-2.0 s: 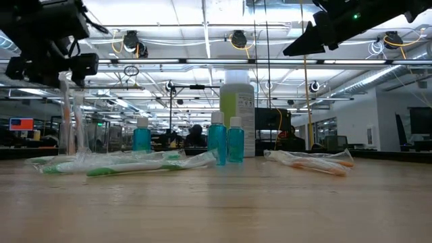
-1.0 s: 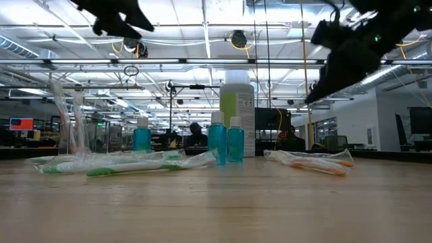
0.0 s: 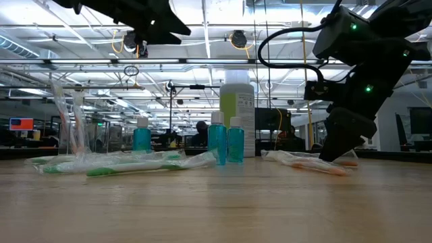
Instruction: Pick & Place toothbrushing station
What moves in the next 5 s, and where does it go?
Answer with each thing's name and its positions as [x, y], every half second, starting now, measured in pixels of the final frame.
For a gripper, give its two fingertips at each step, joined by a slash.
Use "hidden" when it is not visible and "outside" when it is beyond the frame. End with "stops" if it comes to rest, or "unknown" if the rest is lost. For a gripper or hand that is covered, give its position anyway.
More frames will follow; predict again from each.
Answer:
wrapped orange toothbrush: [317, 158] [317, 158] [317, 158] [317, 159] [320, 157] [298, 123] [277, 84] [268, 59] [260, 38] stops
robot's left gripper: [181, 42]/[191, 32] [145, 46]/[150, 33] [120, 49]/[120, 33] [117, 53]/[116, 38] [117, 54]/[116, 36] [117, 54]/[116, 36] [136, 46]/[136, 29] [170, 35]/[172, 20] [211, 27]/[213, 9] [232, 18]/outside [232, 15]/[233, 2]
robot's right gripper: [322, 164]/[324, 157] [331, 169]/[330, 163] [345, 179]/[344, 172] [347, 183]/[347, 177] [334, 174]/[334, 173] [310, 124]/[310, 124] [275, 83]/[275, 83] [272, 56]/[272, 57] stops

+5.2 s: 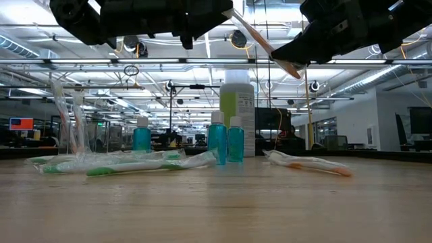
wrapped orange toothbrush: [260, 38] [259, 38] [237, 38] [177, 50] [128, 63] [102, 71] [81, 78] [68, 85] [71, 90] [73, 95] [75, 106]
robot's left gripper: [232, 13]/[233, 4] [232, 11]/[233, 7] [217, 3]/[217, 1] [160, 18]/[161, 17] [112, 34]/[113, 33] [108, 28]/[108, 27] [75, 39]/[76, 38] [66, 54]/[68, 54] [76, 64]/[78, 64] [85, 60]/[87, 60] [80, 83]/[82, 83]
robot's right gripper: [271, 57]/[271, 57] [271, 59]/[271, 59] [283, 70]/[282, 74] [295, 71]/[296, 75] [299, 77]/[302, 77] stops

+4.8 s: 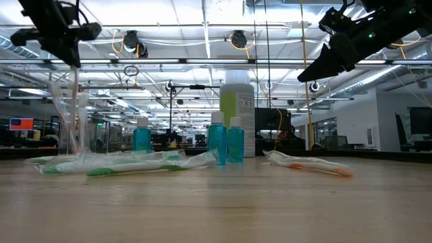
wrapped orange toothbrush: [74, 99] [77, 117] [77, 119] [78, 119] [78, 119] [78, 119] [75, 119] [72, 119] stops
robot's left gripper: [78, 68]/[79, 68] [77, 92]/[79, 91] [72, 94]/[80, 94] [68, 80]/[89, 78] [86, 62]/[102, 57] [103, 82]/[119, 77] [63, 85]/[83, 86] [45, 83]/[66, 87] [35, 83]/[58, 88] [43, 81]/[64, 85] [98, 52]/[113, 50]
robot's right gripper: [300, 78]/[302, 79] [300, 78]/[303, 79] [300, 78]/[303, 79] [300, 78]/[303, 79] [300, 78]/[303, 79] [300, 79]/[303, 79] [300, 78]/[303, 79] [300, 78]/[303, 79] [300, 78]/[303, 80] [300, 78]/[303, 79] [297, 92]/[298, 95]

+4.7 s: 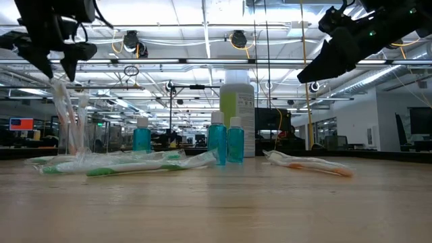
wrapped orange toothbrush: [308, 164] [308, 164] [308, 164] [315, 162] [320, 161] [320, 161] [320, 161] [320, 161] [319, 156] [305, 128] [275, 81]
robot's left gripper: [50, 76]/[71, 80] [120, 31]/[132, 25] outside [144, 6]/outside [149, 25]/[146, 7] [161, 33]/[162, 17] [163, 37]/[165, 24] stops
robot's right gripper: [299, 77]/[302, 79] [288, 92]/[287, 96] [303, 127]/[290, 130] [356, 166]/[345, 162] [339, 130]/[330, 125] [358, 164]/[346, 157] [360, 170]/[349, 164] [361, 170]/[355, 167] [358, 165]/[356, 164] [342, 134]/[341, 134] [299, 94]/[299, 94]

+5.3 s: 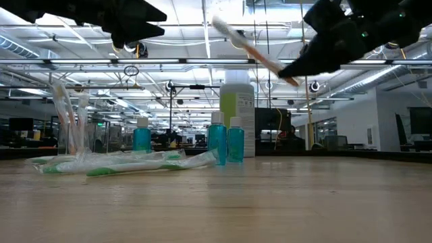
wrapped orange toothbrush: [256, 53] [259, 20] [260, 20] [260, 21] [261, 22] [261, 22] [261, 22] [261, 22] [255, 26] [246, 32] [237, 39]
robot's left gripper: [166, 31]/[168, 18] [179, 11]/outside [203, 5]/outside outside outside outside outside outside outside outside outside
robot's right gripper: [280, 74]/[280, 74] [275, 43]/[274, 43] [276, 45]/[276, 45] [276, 44]/[275, 44] [276, 46]/[276, 46] [276, 46]/[276, 46] [276, 46]/[276, 46] [276, 46]/[276, 46] [276, 46]/[276, 47] [277, 47]/[276, 49] [287, 47]/[280, 56]

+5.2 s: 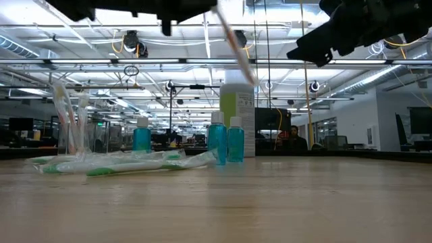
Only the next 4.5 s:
wrapped orange toothbrush: [234, 42] [169, 61] [124, 73] [103, 77] [77, 93] [75, 87] [70, 99] [66, 109] [67, 114] [67, 119]
robot's left gripper: [217, 2]/outside [161, 22]/[162, 21] [110, 41]/[111, 40] [94, 47]/[96, 46] [71, 66]/[73, 65] [76, 52]/[78, 52] [66, 66]/[68, 66] [63, 80]/[65, 79] [67, 80]/[69, 80] [65, 92]/[67, 92]

